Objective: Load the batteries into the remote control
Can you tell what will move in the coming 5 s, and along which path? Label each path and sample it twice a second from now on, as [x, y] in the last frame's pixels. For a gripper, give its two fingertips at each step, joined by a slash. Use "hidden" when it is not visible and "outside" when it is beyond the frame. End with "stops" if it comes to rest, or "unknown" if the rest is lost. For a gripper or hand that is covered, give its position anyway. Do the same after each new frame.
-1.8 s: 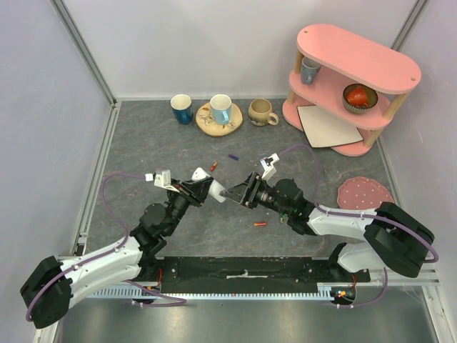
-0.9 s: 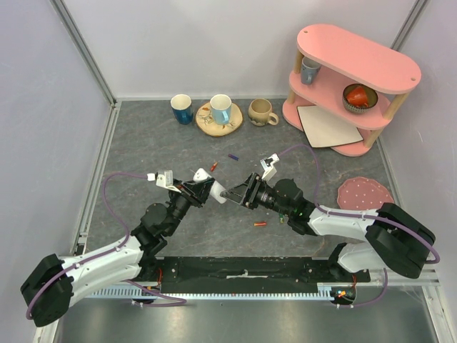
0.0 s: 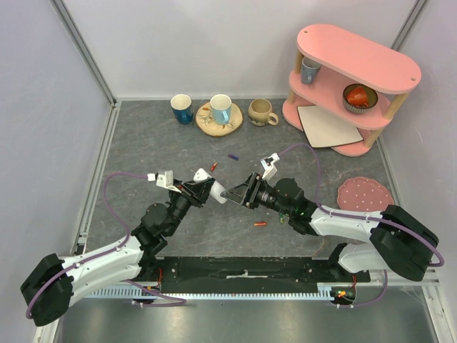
white remote control: [211, 186] [210, 185] [211, 186] [212, 186] [214, 190] [216, 191] [215, 196] [216, 194] stops
white battery cover: [220, 194] [219, 193] [220, 194] [222, 195] [223, 199] [224, 202] [224, 205] [225, 202] stops
robot's left gripper: [209, 177]/[213, 178] [208, 177]/[212, 177] [210, 177]/[214, 177] [212, 177]/[216, 177] [214, 181]/[218, 182] [215, 182]/[219, 182] [212, 187]/[215, 188] [214, 183]/[216, 184] stops
robot's right gripper: [221, 194]/[227, 196] [222, 194]/[227, 195] [222, 194]/[228, 196] [223, 195]/[229, 196] [224, 195]/[229, 196] [222, 199]/[229, 199] [227, 198]/[238, 196] [238, 199]/[248, 201] [234, 197]/[243, 197] [230, 197]/[235, 198] [227, 200]/[232, 201]

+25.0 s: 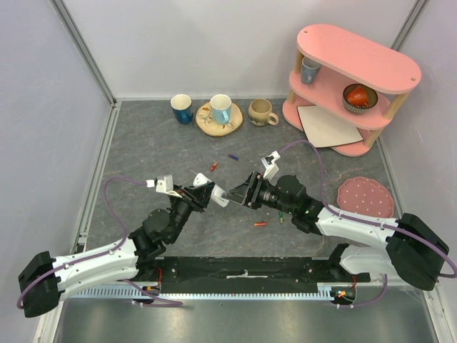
white remote control: [211, 189] [212, 191] [213, 193] [214, 194] [215, 194] [216, 196] [219, 198] stops
white battery cover: [221, 198] [221, 199] [222, 201] [223, 203] [224, 203] [225, 205] [227, 208] [230, 209] [229, 209] [229, 209] [236, 194]
robot's left gripper: [210, 182]/[214, 182] [210, 183]/[214, 183] [211, 184]/[215, 184] [212, 186]/[215, 185] [212, 186]/[216, 185] [213, 185]/[216, 185] [215, 188]/[217, 186] [222, 190]/[224, 189] stops
robot's right gripper: [223, 194]/[230, 197] [223, 195]/[231, 198] [223, 197]/[232, 199] [223, 197]/[233, 199] [224, 196]/[235, 198] [227, 193]/[240, 191] [230, 197]/[243, 185] [228, 213]/[239, 201] [229, 213]/[238, 203] [232, 210]/[236, 205] [236, 202]/[240, 198]

